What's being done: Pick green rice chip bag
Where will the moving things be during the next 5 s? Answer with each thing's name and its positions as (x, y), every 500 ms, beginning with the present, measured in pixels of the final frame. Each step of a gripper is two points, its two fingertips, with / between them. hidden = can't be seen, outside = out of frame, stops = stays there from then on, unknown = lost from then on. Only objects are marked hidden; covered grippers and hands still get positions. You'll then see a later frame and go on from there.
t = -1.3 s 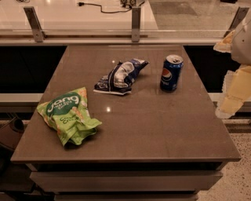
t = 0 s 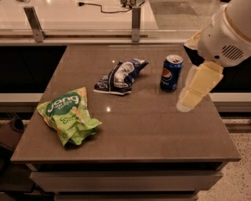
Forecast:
robot gripper: (182, 109)/(186, 44) (154, 117)/(161, 54) (139, 122)/(147, 58) (129, 124)/(139, 61) (119, 124)/(131, 62) (107, 128)/(121, 66) (95, 133)/(110, 71) (83, 137)/(100, 79) (75, 141)/(93, 84) (68, 142)/(87, 89) (61, 143)/(80, 93)

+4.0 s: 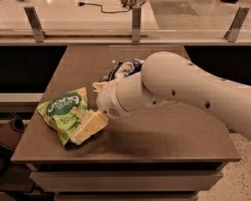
green rice chip bag: (68, 116) (67, 115) (66, 114) (62, 112) (56, 109) (53, 108) (54, 108) (55, 107) (56, 101) (56, 92) (56, 80)
robot gripper: (75, 141)/(93, 84) (68, 142)/(87, 89) (61, 143)/(80, 93) (56, 140)/(72, 100) (56, 132)/(67, 104) (56, 129)/(66, 105) (56, 128)/(66, 105) (57, 127)/(67, 104) (59, 121)/(69, 98) (60, 112)/(71, 88) (61, 99)/(73, 75)

